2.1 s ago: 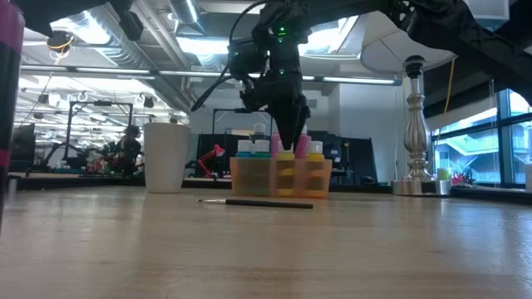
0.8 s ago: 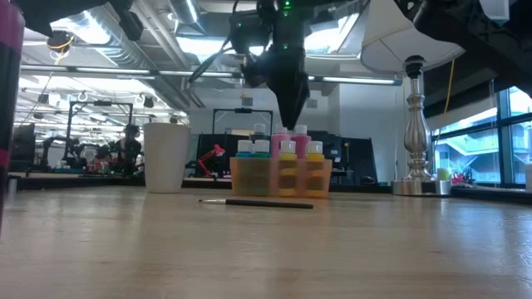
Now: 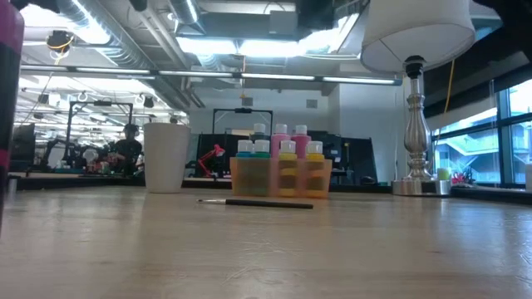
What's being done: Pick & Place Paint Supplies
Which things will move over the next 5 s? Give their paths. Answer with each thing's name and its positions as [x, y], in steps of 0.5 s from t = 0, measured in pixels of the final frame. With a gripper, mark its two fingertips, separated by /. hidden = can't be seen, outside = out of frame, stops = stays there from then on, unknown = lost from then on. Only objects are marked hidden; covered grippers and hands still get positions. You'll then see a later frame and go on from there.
robot's left gripper: outside outside outside [189, 23]/[174, 5] [195, 97]/[175, 90] [200, 172]/[178, 173] [213, 177]/[193, 177] [218, 184]/[200, 186] [215, 194]/[196, 197] [213, 205]/[197, 208] [205, 214]/[190, 217]
robot's right gripper: [299, 6]/[301, 29] outside outside outside outside outside outside outside outside outside outside

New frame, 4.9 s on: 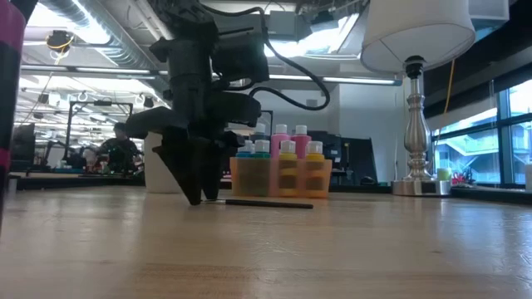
black-handled paintbrush: [255, 203] [255, 203] [254, 204] [251, 204] [249, 204] [246, 204] [246, 204] [237, 158] [222, 124] [207, 93] [191, 70]
robot's left gripper: [203, 214]/[188, 217] [203, 214]/[191, 217] [198, 215]/[195, 216] [194, 216]/[194, 216] [190, 210]/[190, 210] [199, 200]/[199, 200] [198, 194]/[198, 194] [195, 162]/[195, 162] [174, 82]/[174, 82] [177, 74]/[177, 74] [161, 59]/[161, 59]

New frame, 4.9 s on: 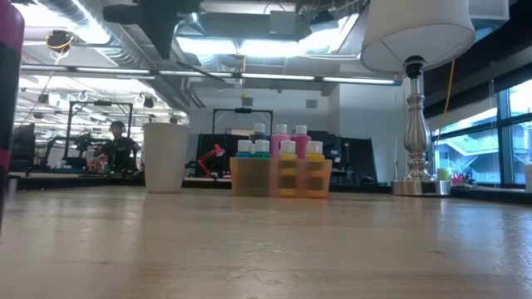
black-handled paintbrush: [195, 69] [176, 76] [158, 92] [146, 109] [151, 116] [156, 123] [154, 131] hidden hidden hidden hidden
robot's left gripper: [167, 57]/[167, 57] [150, 62]/[150, 62] [147, 63]/[147, 63] [134, 83]/[134, 83] [145, 91]/[145, 91] [149, 97]/[149, 97] [147, 102]/[146, 102] [161, 98]/[153, 100] [181, 32]/[176, 36] outside outside

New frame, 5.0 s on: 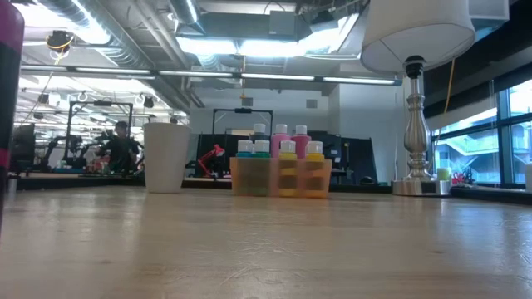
robot's left gripper: outside outside outside outside outside outside outside outside outside [47, 24]/outside [75, 27]/outside

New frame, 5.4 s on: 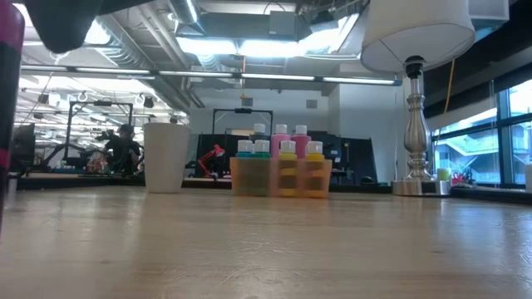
pink paint bottle with black label: [4, 116] [4, 116] [4, 116] [4, 116] [4, 116] [4, 116] [8, 120] hidden [89, 12] [204, 17] [245, 46]
robot's left gripper: [56, 39]/outside [51, 65]/outside [15, 94]/outside [43, 88]/outside [56, 87]/outside [43, 98]/outside [3, 78]/outside outside outside outside [250, 33]/[250, 28]

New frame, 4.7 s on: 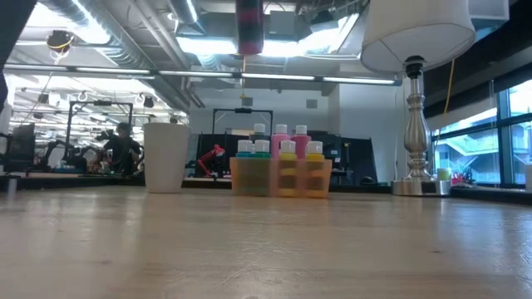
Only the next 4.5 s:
pink paint bottle with black label: [249, 18] [242, 64] [244, 96] [250, 114] [250, 127] [250, 139] [251, 145] [253, 145] [253, 145] [248, 149]
robot's left gripper: [247, 2]/outside [244, 53]/[243, 50] [247, 85]/[245, 82] [253, 104]/[251, 101] [253, 112]/[252, 109] [254, 129]/[253, 126] [255, 139]/[254, 137] [256, 139]/[252, 137] [256, 139]/[246, 138] [255, 140]/[244, 140]

